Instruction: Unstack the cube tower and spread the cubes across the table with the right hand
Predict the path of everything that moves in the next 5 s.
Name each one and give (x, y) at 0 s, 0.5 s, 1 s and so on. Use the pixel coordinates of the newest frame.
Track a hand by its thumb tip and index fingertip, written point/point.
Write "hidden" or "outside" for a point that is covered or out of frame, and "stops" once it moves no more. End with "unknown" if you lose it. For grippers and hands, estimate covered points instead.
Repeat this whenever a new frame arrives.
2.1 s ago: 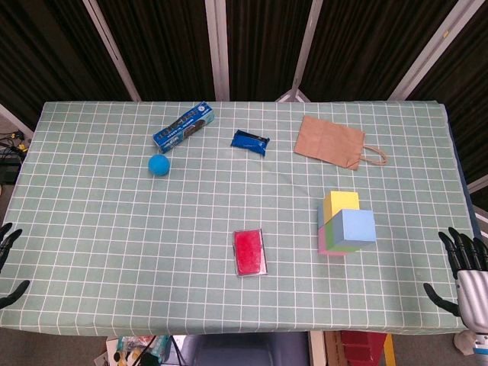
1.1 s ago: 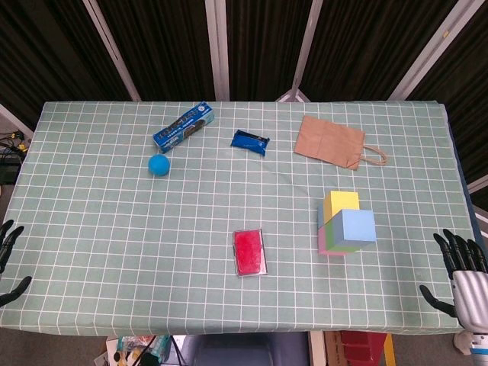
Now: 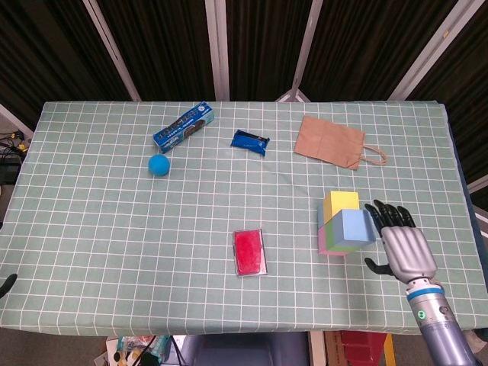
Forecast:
light blue cube: (354, 228) (354, 228) (354, 228) (352, 226) (330, 216) (274, 209) (237, 206) (228, 193) (226, 186) stops
left robot hand: (15, 275)/(2, 223) (13, 274)/(0, 224) (13, 273)/(0, 223) (14, 274)/(0, 223) (14, 274)/(0, 223) (13, 270)/(0, 219) (10, 269)/(0, 219) (5, 270)/(0, 219) stops
right robot hand: (367, 260)/(366, 205) (337, 252)/(331, 199) (337, 247)/(330, 195) (338, 245)/(332, 191) (319, 233)/(312, 178) (264, 226)/(259, 172) (237, 229)/(234, 176) (265, 225)/(265, 169) (317, 229)/(323, 169) (363, 246)/(371, 185) (371, 256)/(379, 199)

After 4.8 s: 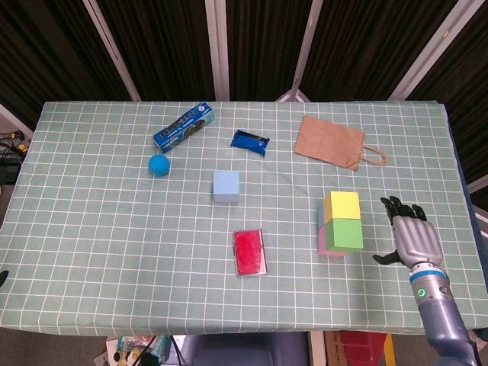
yellow cube: (342, 208) (342, 208) (342, 208) (332, 206) (322, 203) (321, 201) (316, 204) (281, 218) stops
green cube: (344, 235) (344, 235) (344, 235) (343, 234) (344, 240) (344, 246) (342, 244) (342, 243) (345, 241) (347, 242) (346, 248)
light blue cube: (332, 215) (332, 215) (332, 215) (331, 214) (328, 214) (327, 213) (324, 214) (307, 214) stops
pink cube: (334, 239) (334, 239) (334, 239) (334, 239) (334, 241) (334, 244) (332, 249) stops
right robot hand: (374, 257)/(382, 199) (366, 255)/(373, 200) (355, 255)/(360, 201) (338, 255)/(340, 199) (325, 252)/(328, 195) (324, 247)/(327, 191) (325, 246)/(330, 191) (324, 248)/(328, 192) (336, 243)/(345, 188) (337, 251)/(345, 197) (337, 255)/(345, 201)

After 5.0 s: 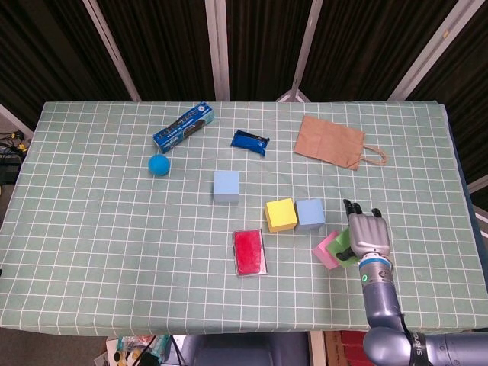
green cube: (346, 248) (365, 212) (377, 184) (364, 183) (355, 183) stops
right robot hand: (337, 255)/(345, 201) (355, 223)/(373, 167) (367, 193)/(390, 140) (359, 197)/(375, 145) (342, 213)/(348, 161) (312, 241)/(305, 188) (289, 248)/(278, 196) (280, 239)/(269, 189) (276, 231)/(265, 182) (278, 230)/(267, 180) (274, 231)/(262, 183)

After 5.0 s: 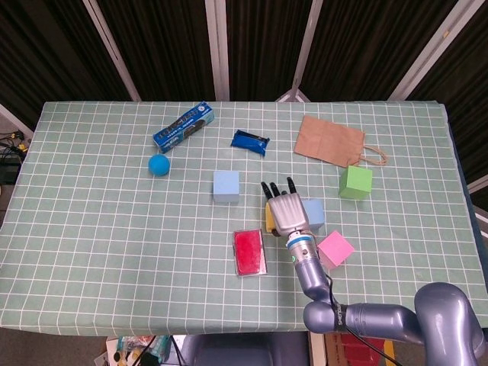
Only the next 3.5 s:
yellow cube: (281, 216) (269, 225) (264, 238) (259, 248) (254, 252) (259, 250) (269, 247) (269, 248)
right robot hand: (274, 231)/(262, 183) (265, 240)/(255, 188) (262, 254)/(250, 201) (257, 264)/(244, 211) (252, 268)/(238, 216) (273, 256)/(260, 202) (325, 242)/(324, 183) (358, 249)/(364, 189)

